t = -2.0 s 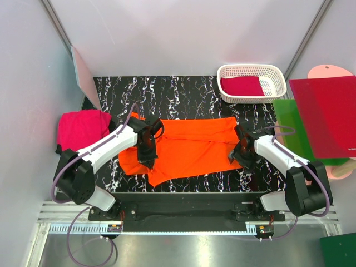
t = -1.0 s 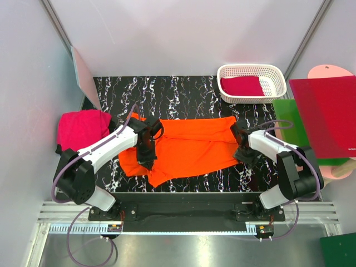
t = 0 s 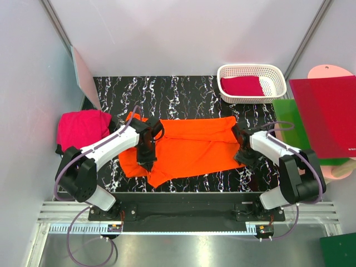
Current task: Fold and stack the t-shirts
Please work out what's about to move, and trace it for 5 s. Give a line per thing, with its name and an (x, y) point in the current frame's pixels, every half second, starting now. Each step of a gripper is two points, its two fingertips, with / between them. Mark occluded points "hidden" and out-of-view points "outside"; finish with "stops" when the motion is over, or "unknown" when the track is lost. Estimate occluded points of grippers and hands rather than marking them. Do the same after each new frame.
orange t-shirt: (180, 148) (180, 147) (179, 145) (179, 142) (179, 139) (178, 137) (176, 135) (176, 135) (176, 135) (175, 134) (174, 131)
robot's left gripper: (150, 170)/(150, 170) (150, 171)/(150, 171) (150, 170)/(150, 170) (145, 145)/(145, 145) (141, 129)/(141, 129) (135, 129)/(135, 129) (128, 125)/(144, 118) (140, 130)/(154, 125) (149, 142)/(157, 140) (152, 135)/(153, 135) (150, 119)/(150, 119)
robot's right gripper: (241, 164)/(251, 170) (243, 163)/(243, 163) (242, 159)/(242, 159) (242, 143)/(242, 143) (234, 135)/(234, 135) (231, 133)/(231, 133) (224, 129)/(240, 132) (224, 121)/(241, 126) stops

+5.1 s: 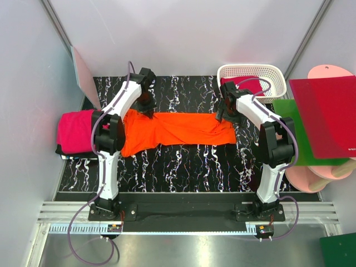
orange t-shirt: (174, 130) (174, 130) (174, 130) (175, 129) (183, 129) (191, 130) (191, 130) (191, 130) (191, 129) (200, 125) (206, 123)
robot's left gripper: (151, 117)/(151, 117) (141, 127)/(158, 122) (142, 132)/(142, 132) (140, 146)/(140, 146) (145, 125)/(145, 125) (162, 116)/(162, 116) (134, 107)/(149, 99) (143, 129)/(143, 129) (146, 140)/(146, 140) (150, 140)/(150, 140) (198, 143)/(198, 143)
robot's right gripper: (222, 122)/(239, 127) (222, 124)/(238, 129) (223, 121)/(223, 121) (217, 114)/(217, 114) (226, 131)/(226, 131) (220, 142)/(220, 142) (211, 116)/(211, 116) (187, 103)/(187, 103) (184, 103)/(184, 103) (204, 98)/(204, 98) (213, 85)/(213, 85)

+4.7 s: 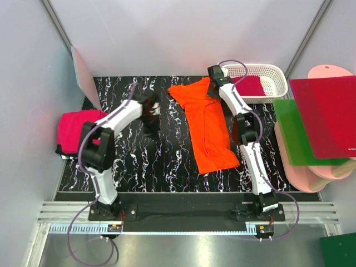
orange t-shirt: (206, 123) (206, 123) (197, 135) (192, 142) stops
robot's left gripper: (161, 141)/(161, 141) (202, 158)/(202, 158) (191, 171)/(191, 171) (160, 168)/(177, 172) (145, 155)/(165, 154) (125, 152)/(144, 145) (125, 159)/(144, 152) stops
robot's right gripper: (212, 96)/(212, 96) (227, 59)/(227, 59) (242, 64)/(242, 64) (231, 98)/(238, 99) (194, 161)/(207, 162) (181, 187)/(192, 187) (176, 189)/(177, 189) (175, 188)/(184, 187) (174, 189)/(181, 188) (178, 184)/(178, 184) (183, 187)/(201, 181)

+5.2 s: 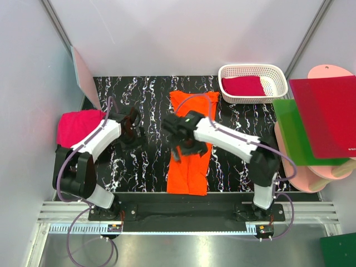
robot's left gripper: (127, 158)/(146, 152) (138, 142)/(156, 137) (144, 129)/(161, 126) (141, 130)/(158, 126) (141, 132)/(158, 128) (141, 132)/(158, 129) (142, 132)/(158, 128) (145, 133)/(161, 129) (155, 156)/(171, 152) (161, 183)/(178, 180) (173, 184)/(173, 184)
robot's right gripper: (182, 161)/(200, 156) (202, 101)/(218, 102) (204, 96)/(217, 97) (203, 99)/(214, 101) (204, 103)/(204, 103) (209, 91)/(209, 91) (216, 104)/(216, 104) (211, 113)/(226, 115) (210, 140)/(222, 146) (204, 181)/(216, 187) (188, 179)/(190, 180)

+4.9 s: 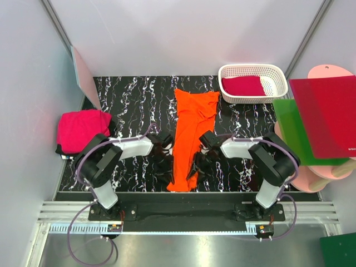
orange t-shirt: (192, 139) (192, 134) (193, 122) (194, 120) stops
robot's left gripper: (171, 184)/(174, 183) (174, 168)/(174, 168) (179, 140)/(179, 140) (167, 129)/(183, 123) (167, 130)/(168, 130) (165, 138)/(165, 138) (164, 137)/(164, 137) (159, 137)/(171, 134) (163, 126)/(177, 122) stops
robot's right gripper: (188, 180)/(193, 182) (192, 180)/(192, 180) (200, 148)/(200, 148) (200, 132)/(207, 134) (208, 119)/(208, 119) (202, 145)/(202, 145) (200, 129)/(200, 129) (212, 119)/(212, 119) (205, 120)/(219, 123) (198, 116)/(209, 119) (199, 117)/(199, 117)

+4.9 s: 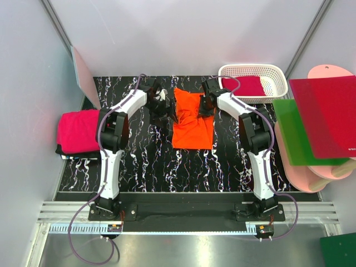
orange t-shirt: (194, 119) (196, 121) (197, 121) (198, 121) (201, 122) (195, 130) stops
robot's left gripper: (163, 127)/(177, 122) (162, 129)/(177, 124) (163, 129)/(177, 125) (176, 147)/(189, 141) (190, 153)/(190, 153) (170, 163)/(186, 158) (159, 146)/(176, 143) (158, 144)/(174, 141) (159, 135)/(175, 130) (168, 131)/(175, 128) (176, 124)/(180, 122)
robot's right gripper: (199, 117)/(199, 117) (205, 116)/(205, 116) (203, 120)/(217, 124) (213, 123)/(228, 128) (212, 122)/(227, 127) (209, 126)/(224, 130) (201, 127)/(210, 130) (200, 122)/(202, 123) (202, 123)/(202, 123) (206, 118)/(206, 118) (208, 120)/(208, 120)

